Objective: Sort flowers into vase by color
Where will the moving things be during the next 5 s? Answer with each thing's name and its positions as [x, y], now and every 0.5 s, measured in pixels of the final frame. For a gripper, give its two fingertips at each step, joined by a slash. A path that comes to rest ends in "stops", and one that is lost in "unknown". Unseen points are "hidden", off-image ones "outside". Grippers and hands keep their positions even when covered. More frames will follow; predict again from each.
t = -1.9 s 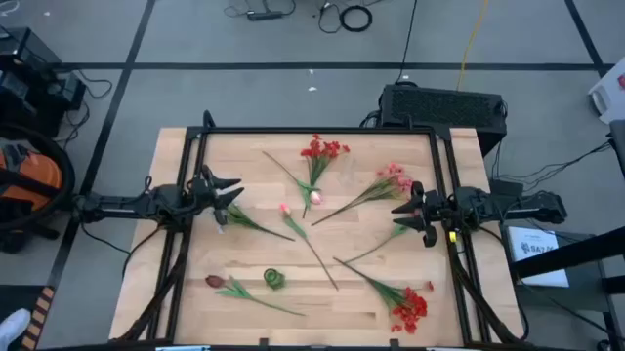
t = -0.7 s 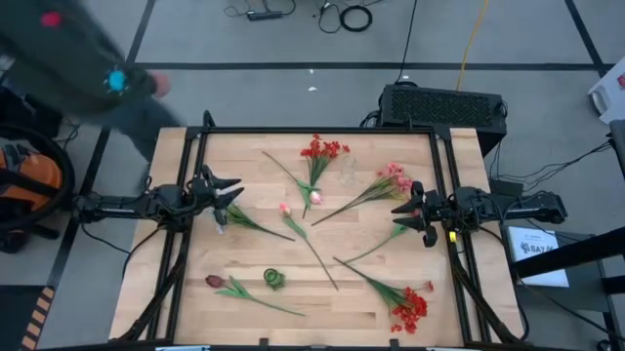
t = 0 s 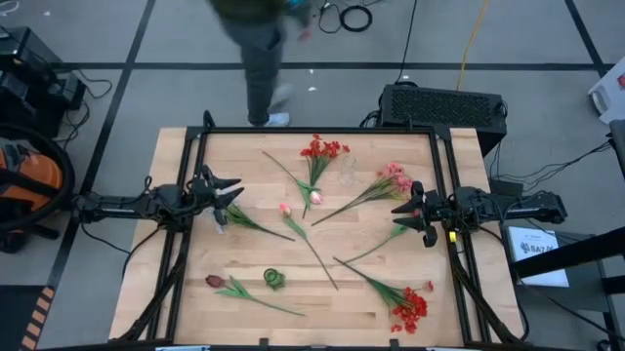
robot's left gripper: [241, 182]/[244, 189] [241, 182]/[244, 189] [241, 181]/[244, 189] [240, 181]/[242, 188] [241, 183]/[242, 189] [242, 185]/[243, 191] [255, 194]/[256, 200] [315, 227]/[314, 234] [360, 248]/[358, 258] [373, 265]/[369, 278] [367, 274]/[361, 285]

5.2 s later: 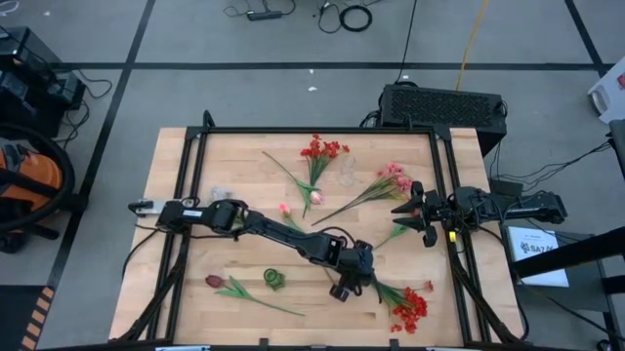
red flower bunch: [395, 299] [396, 297] [388, 281] [355, 236] [304, 172] [289, 205] [287, 222] [278, 234] [289, 251] [296, 272] [288, 271]
robot's left gripper: [367, 273]/[362, 283] [366, 276]/[365, 276] [357, 262]/[357, 262] [316, 234]/[316, 234] [279, 197]/[279, 197] [273, 227]/[273, 227] [273, 243]/[273, 243] [268, 251]/[268, 251] [275, 268]/[275, 268] [280, 276]/[280, 276] [276, 275]/[276, 275]

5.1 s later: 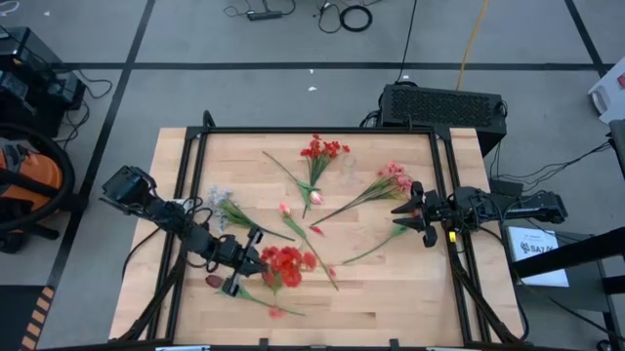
red flower bunch: [285, 270] [292, 273] [288, 270] [262, 267] [245, 272] [241, 276] [239, 279] stops
robot's left gripper: [273, 272]/[273, 272] [275, 273]/[275, 273] [275, 275]/[274, 277] [266, 276]/[265, 278] [261, 277]/[256, 283] [261, 280]/[253, 290] [262, 270]/[257, 279] [264, 224]/[265, 233] [262, 195]/[267, 204] [248, 184]/[254, 191] [239, 178]/[246, 184]
robot's right gripper: [392, 221]/[391, 213] [392, 221]/[391, 213] [392, 221]/[391, 213] [392, 221]/[391, 213] [392, 221]/[391, 213] [392, 221]/[391, 213] [392, 221]/[391, 213] [392, 221]/[391, 213] [392, 220]/[391, 213] [390, 192]/[390, 188] [378, 176]/[378, 176]

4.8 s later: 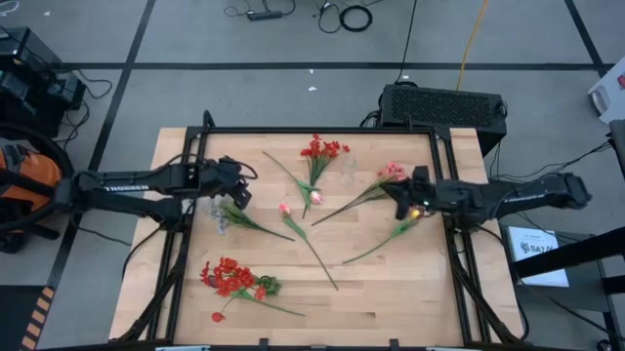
pink flower bunch: [377, 190] [377, 190] [377, 190] [377, 190] [378, 191] [379, 192] [380, 194] [382, 190] [382, 168] [379, 136] [375, 103]
robot's left gripper: [241, 178]/[248, 184] [236, 178]/[243, 184] [237, 180]/[243, 187] [239, 184]/[244, 192] [239, 184]/[244, 192] [239, 184]/[244, 192] [238, 188]/[243, 196] [238, 189]/[243, 196] [239, 188]/[243, 196] [240, 188]/[245, 196] [248, 172]/[252, 181]
robot's right gripper: [378, 184]/[378, 184] [383, 173]/[383, 173] [387, 189]/[387, 190] [388, 190]/[390, 191] [387, 182]/[393, 192] [379, 180]/[386, 190] [375, 188]/[382, 197] [380, 194]/[381, 194] [388, 158]/[388, 158] [388, 123]/[389, 123] [377, 112]/[377, 112]

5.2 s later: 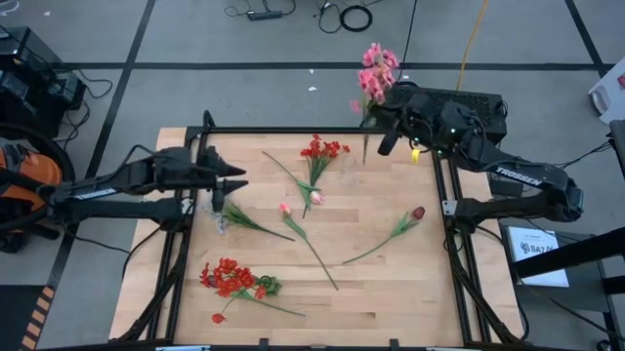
pink flower bunch: [374, 90] [359, 93] [358, 106] [353, 121] [345, 124] [338, 126] [333, 131] stops
robot's left gripper: [246, 172]/[248, 182] [257, 188]/[257, 199] [256, 189]/[255, 200] [255, 188]/[255, 199] [255, 189]/[255, 199] [255, 191]/[255, 200] [255, 191]/[255, 201] [250, 192]/[250, 202] [249, 197]/[248, 207] [249, 199]/[247, 209] [247, 203]/[246, 212]
robot's right gripper: [368, 104]/[368, 103] [353, 105]/[354, 104] [355, 126]/[355, 126] [350, 135]/[351, 134] [348, 139]/[350, 134] [352, 133]/[357, 124] [381, 142]/[387, 136] [353, 187]/[356, 183] [325, 216]/[325, 216] [308, 225]/[308, 225] [303, 237]/[309, 232]

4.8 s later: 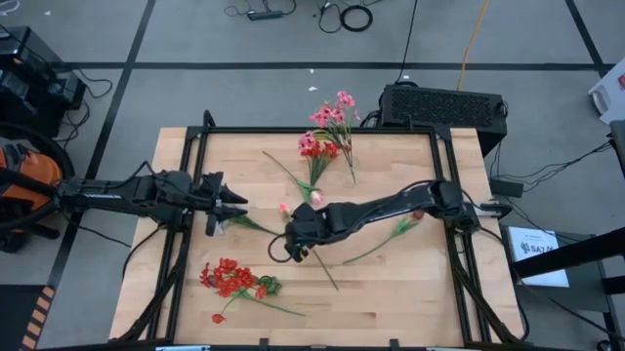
pink flower bunch: [332, 132] [332, 132] [332, 132] [332, 132] [332, 132] [332, 132] [332, 132] [332, 132] [306, 157] [326, 146] [346, 135]
pink tulip: [304, 239] [304, 239] [306, 237] [311, 215] [336, 192] [353, 187] [369, 146] [377, 126] [361, 132] [360, 134] [360, 137]
clear glass vase: [351, 173] [351, 173] [351, 173] [351, 173] [351, 173] [351, 173] [351, 173] [351, 173] [349, 177] [352, 182] [355, 186]
robot's left gripper: [247, 202]/[247, 212] [247, 203]/[246, 212] [246, 204]/[246, 213] [246, 204]/[245, 214] [245, 205]/[245, 214] [245, 200]/[246, 209] [244, 188]/[246, 198] [242, 182]/[246, 191] stops
robot's right gripper: [304, 235]/[308, 231] [301, 240]/[307, 234] [305, 236]/[305, 236] [312, 212]/[312, 212] [339, 192]/[339, 192] [352, 187]/[352, 187] [366, 149]/[366, 149] [372, 128]/[372, 127] [357, 132]/[357, 132] [356, 141]/[356, 140] [356, 139]/[356, 139]

